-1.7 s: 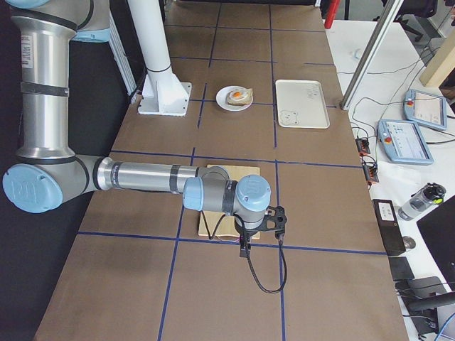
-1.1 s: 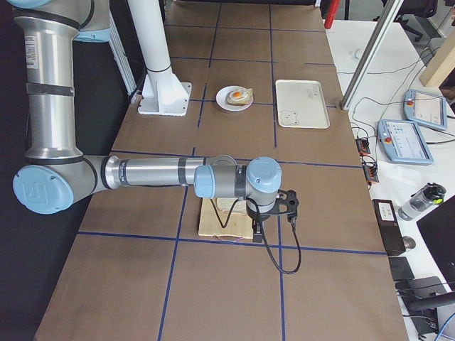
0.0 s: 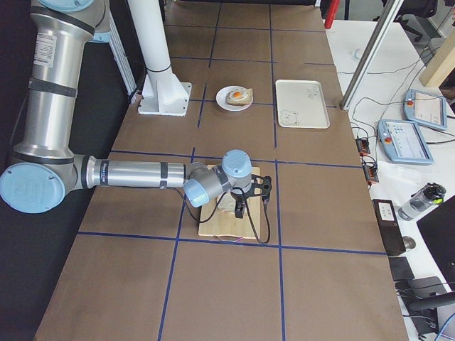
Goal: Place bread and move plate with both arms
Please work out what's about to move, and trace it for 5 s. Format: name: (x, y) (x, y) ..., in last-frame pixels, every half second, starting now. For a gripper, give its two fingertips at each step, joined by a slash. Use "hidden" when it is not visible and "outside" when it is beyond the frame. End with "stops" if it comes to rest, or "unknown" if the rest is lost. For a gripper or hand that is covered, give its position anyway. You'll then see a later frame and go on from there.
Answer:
plain bread slice: (232, 204) (232, 204) (232, 204) (232, 204) (232, 204) (232, 203) (234, 199) (235, 194) (238, 186) (246, 156) (256, 116)
robot's right gripper: (245, 192)/(242, 214) (239, 195)/(237, 215) (237, 199)/(234, 214) (234, 204)/(232, 217) (233, 207)/(231, 219) (232, 209)/(231, 218) (231, 213)/(231, 214) (233, 209)/(233, 210) (237, 193)/(237, 194) (249, 163)/(249, 164) (263, 112)/(263, 113)

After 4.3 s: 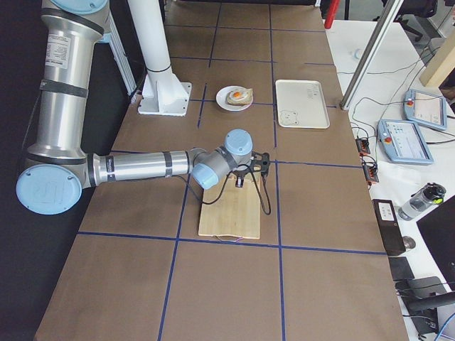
plain bread slice: (242, 173) (252, 132) (261, 94) (243, 89) (238, 89) (238, 91) (238, 93) (238, 94) (238, 94) (238, 94) hidden
robot's left gripper: outside/(252, 2) outside/(252, 2) outside/(252, 2) outside/(252, 2) outside/(252, 2) outside/(252, 2) outside/(253, 2) outside/(261, 3) (264, 16)/(265, 18) (263, 31)/(266, 30) (252, 51)/(257, 46)
robot's right gripper: (242, 179)/(241, 179) (262, 131)/(262, 132) (256, 95)/(256, 96) (235, 90)/(235, 90) (232, 95)/(232, 95) (233, 99)/(233, 99) (239, 89)/(239, 102) (256, 94)/(254, 109) (262, 106)/(264, 119) (265, 122)/(270, 136) (265, 135)/(270, 150)

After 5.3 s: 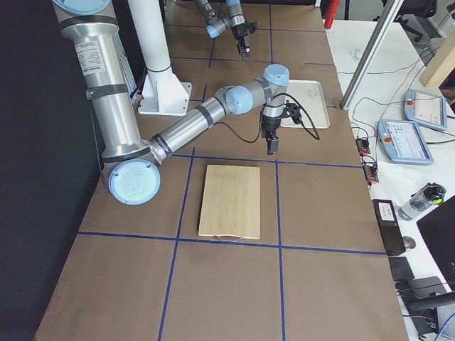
plain bread slice: hidden (238, 94) (238, 94) (238, 94) (238, 94) (238, 94) (238, 94) (241, 93) (246, 92) (252, 92) (273, 91)
round white plate: hidden (235, 98) (235, 98) (235, 98) (235, 98) (235, 98) (235, 98) (237, 97) (242, 95) (248, 93) (270, 93)
toast with fried egg: hidden hidden hidden hidden hidden hidden hidden hidden hidden (253, 94) (274, 94)
robot's left gripper: (245, 61)/(249, 57) (237, 77)/(239, 75) (235, 85)/(236, 84) (233, 88)/(235, 86) (232, 89)/(233, 88) (231, 92)/(232, 91) (231, 93)/(232, 92) (231, 92)/(231, 92) (231, 89)/(231, 89) (242, 86)/(242, 86) (265, 82)/(265, 81)
robot's right gripper: (264, 138)/(270, 154) (263, 144)/(268, 161) (263, 145)/(268, 162) (263, 145)/(268, 162) (263, 145)/(268, 162) (264, 145)/(269, 163) (264, 146)/(270, 163) (265, 146)/(270, 163) (265, 147)/(270, 165) (260, 161)/(266, 180) (254, 184)/(260, 205)

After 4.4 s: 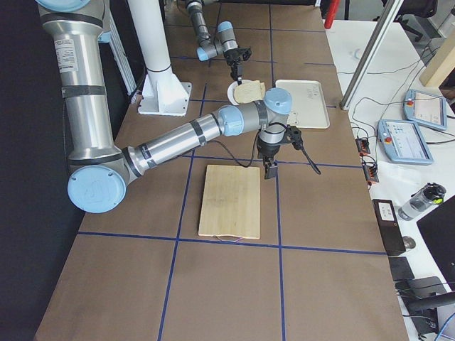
plain bread slice: (250, 92) (271, 91) (292, 91) (303, 94) (304, 97) stops
round white plate: (245, 93) (267, 93) (289, 94) (301, 97) (302, 100) stops
toast with fried egg: (250, 94) (271, 94) (292, 94) (303, 96) (305, 100) stops
robot's left gripper: (240, 87)/(240, 87) (262, 81)/(262, 81) (282, 87)/(283, 86) (288, 94)/(288, 94) (288, 97)/(290, 96) (284, 86)/(293, 82) (277, 61)/(287, 60) (273, 34)/(278, 40) (272, 15)/(274, 22) outside/(270, 4) outside
robot's right gripper: (261, 159)/(267, 177) (254, 180)/(261, 202) (254, 195)/(259, 218) (253, 201)/(257, 224) (254, 201)/(258, 225) (254, 201)/(258, 224) (253, 201)/(257, 225) (252, 203)/(256, 227) (250, 210)/(253, 235) stops

